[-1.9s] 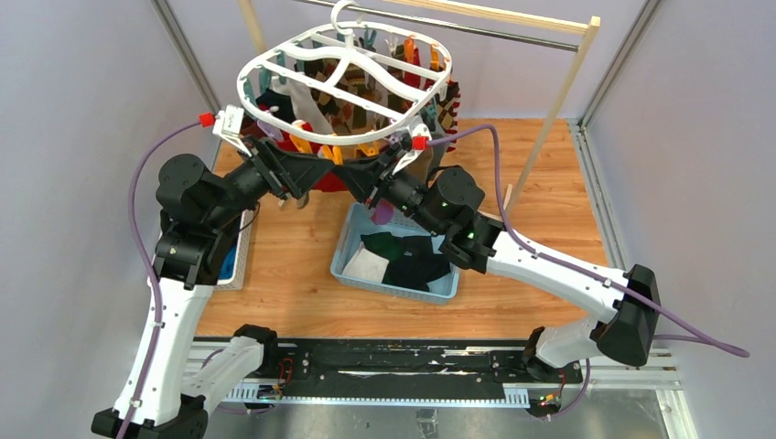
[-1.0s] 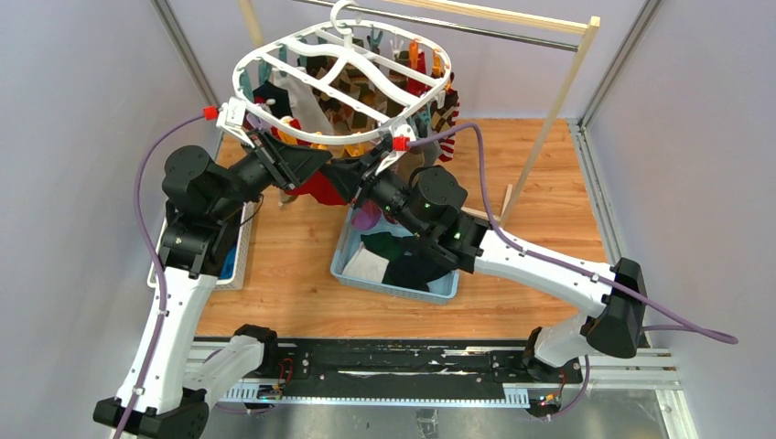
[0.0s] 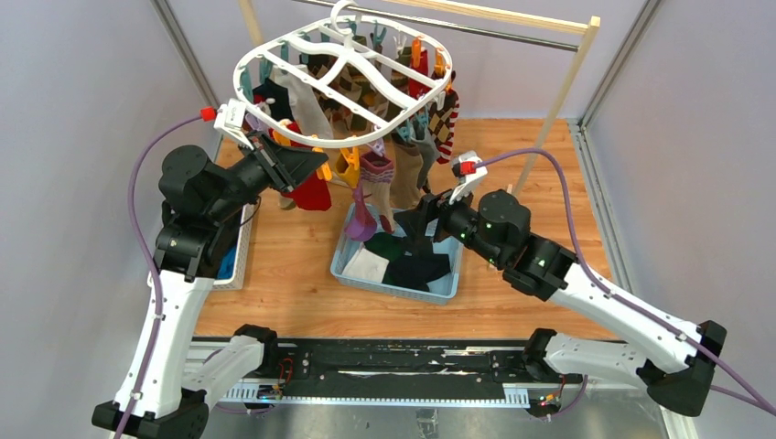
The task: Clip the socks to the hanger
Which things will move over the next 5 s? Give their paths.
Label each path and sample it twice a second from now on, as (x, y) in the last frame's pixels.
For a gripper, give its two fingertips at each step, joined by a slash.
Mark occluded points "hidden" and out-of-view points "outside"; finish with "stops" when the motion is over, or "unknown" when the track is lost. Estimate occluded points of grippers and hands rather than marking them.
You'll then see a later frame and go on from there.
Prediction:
black sock: (416, 270) (416, 270) (414, 266) (414, 255) (408, 266) (399, 294) (396, 301) stops
robot's right gripper: (395, 213)/(423, 200) (405, 256)/(423, 252) (410, 256)/(412, 255) (410, 218)/(411, 217) (397, 253)/(398, 253) (386, 307)/(402, 294) (410, 261)/(432, 261) (401, 276)/(421, 283) (389, 275)/(404, 284) (390, 270)/(403, 279) (400, 281)/(419, 290)

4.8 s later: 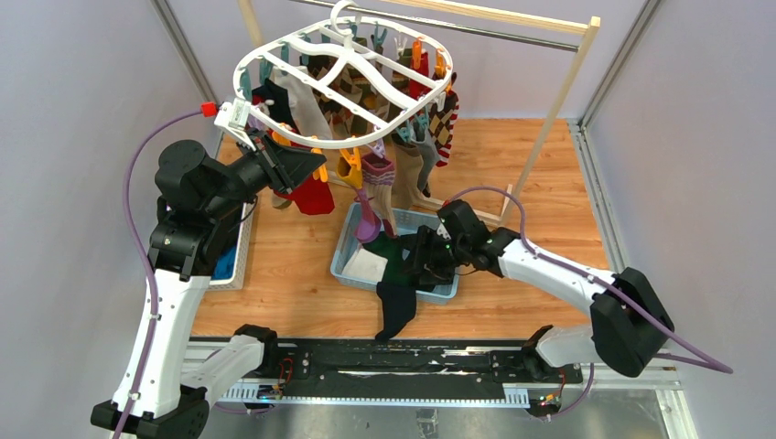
black sock: (396, 302) (390, 304) (385, 305) (380, 303) (376, 296) (375, 285) (373, 288) (371, 298) (369, 305) stops
robot's right gripper: (400, 273)/(419, 282) (392, 286)/(408, 296) (384, 277)/(396, 288) (378, 279)/(386, 288) (377, 271)/(378, 273) (376, 259)/(377, 260) (366, 260)/(367, 260) (367, 284)/(369, 284) (362, 288)/(367, 286) (361, 301)/(373, 286) (360, 299)/(372, 285)

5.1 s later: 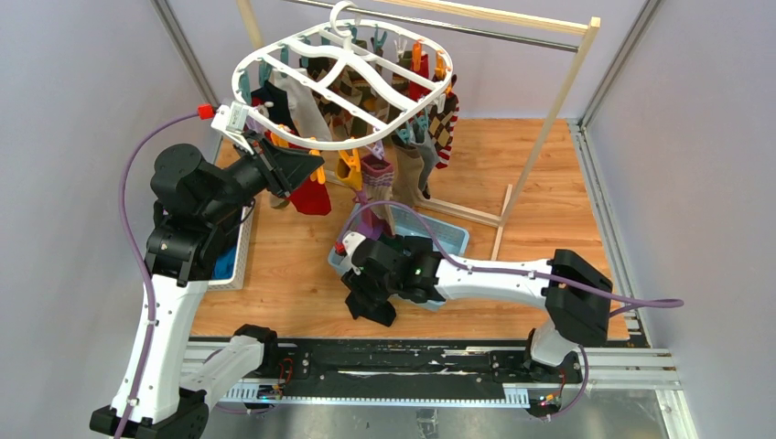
black sock: (370, 304) (370, 304) (367, 304) (363, 296) (366, 271) (359, 236) (354, 221) (352, 225) (352, 220) (352, 216) (345, 214)
orange clothes peg: (319, 166) (318, 167) (318, 167) (318, 168) (322, 170) (327, 172) (330, 172) (334, 171) (334, 173) (335, 173) (341, 167)
robot's left gripper: (318, 155)/(321, 157) (317, 157)/(320, 158) (317, 157)/(320, 158) (317, 157)/(319, 158) (322, 160)/(324, 160) (327, 160)/(329, 161) (331, 162)/(333, 163) stops
robot's right gripper: (359, 298)/(371, 284) (358, 302)/(369, 288) (353, 301)/(358, 296) (349, 301)/(350, 300) (351, 251)/(351, 250) (343, 215)/(343, 214) (348, 192)/(348, 192) (345, 201)/(344, 201) (344, 195)/(343, 195) (346, 188)/(346, 188) (344, 186)/(343, 183)

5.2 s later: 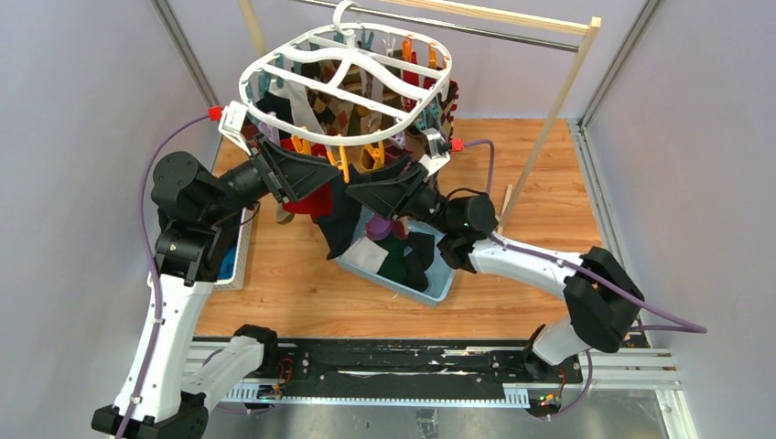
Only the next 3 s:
black sock: (342, 213) (385, 201) (402, 189) (414, 187) (416, 186) (407, 189) (387, 194)
red sock: (316, 186) (336, 182) (364, 194) (370, 194) (373, 194) (364, 191) (348, 189)
orange clothes peg: (344, 164) (371, 166) (391, 154) (403, 151) (404, 151) (392, 154) (371, 159)
robot's left gripper: (331, 162)/(337, 167) (290, 186)/(322, 203) (274, 236)/(309, 252) (277, 223)/(311, 232) (268, 212)/(303, 217) (267, 218)/(301, 220) (265, 208)/(300, 209)
robot's right gripper: (347, 186)/(344, 177) (394, 201)/(411, 186) (508, 214)/(547, 218) (562, 224)/(596, 243) (555, 230)/(586, 248) (538, 221)/(570, 234) (517, 218)/(551, 223)

